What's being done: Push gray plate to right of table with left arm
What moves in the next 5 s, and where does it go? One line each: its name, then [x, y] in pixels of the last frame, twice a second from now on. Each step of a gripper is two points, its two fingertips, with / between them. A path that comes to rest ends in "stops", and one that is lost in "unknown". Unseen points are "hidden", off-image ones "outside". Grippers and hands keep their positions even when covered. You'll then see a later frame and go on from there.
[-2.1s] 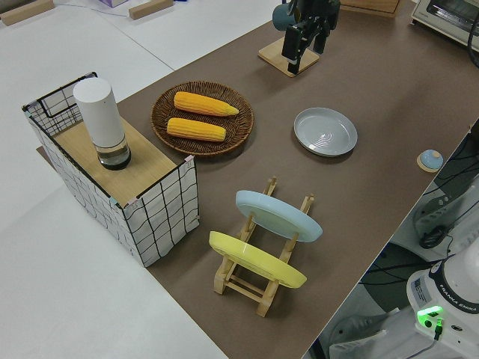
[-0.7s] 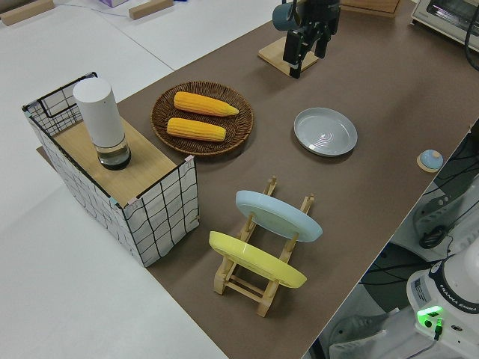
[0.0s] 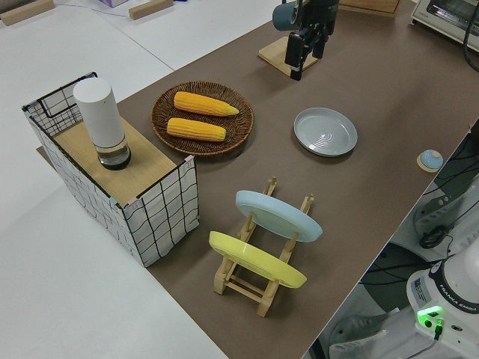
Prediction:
black robot gripper: [296, 79]/[317, 57] [300, 93]/[318, 70] [300, 107]/[318, 84] [299, 122]/[316, 99] [300, 134]/[316, 111] [303, 143]/[319, 119] [306, 150]/[321, 126] [308, 156]/[323, 132] [312, 158]/[324, 138] [317, 153]/[323, 143] [323, 148]/[326, 144]

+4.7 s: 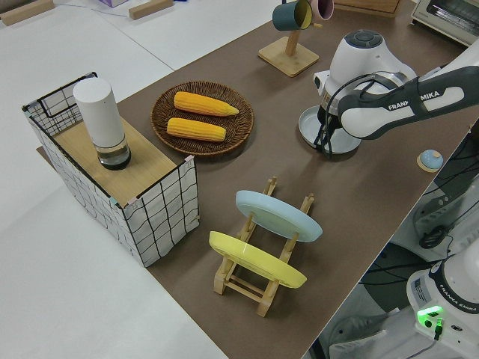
gray plate: [330, 129] [335, 126] [341, 122] [355, 104] [368, 87] [375, 81] [385, 76] [397, 70] [408, 64] [410, 63] [412, 61]
black robot gripper: [320, 150]/[323, 146] [326, 146]/[329, 142] [333, 142]/[335, 138] [350, 123]/[353, 119] [366, 105]/[369, 102] [374, 99]/[376, 96] [385, 93]/[387, 90] [396, 87]/[398, 84] [407, 82]/[409, 79] [407, 82]/[414, 73] [407, 82]/[419, 67]

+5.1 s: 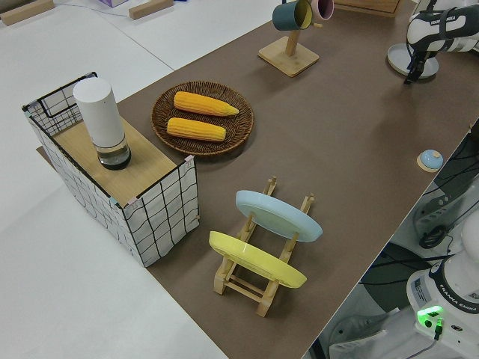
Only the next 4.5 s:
black robot gripper: [407, 82]/[419, 66] [398, 68]/[410, 51] [389, 53]/[400, 36] [372, 45]/[385, 28] [355, 38]/[369, 21] [337, 34]/[353, 16] [315, 54]/[340, 34] [295, 73]/[328, 50] [305, 63]/[335, 43] [310, 58]/[338, 39]

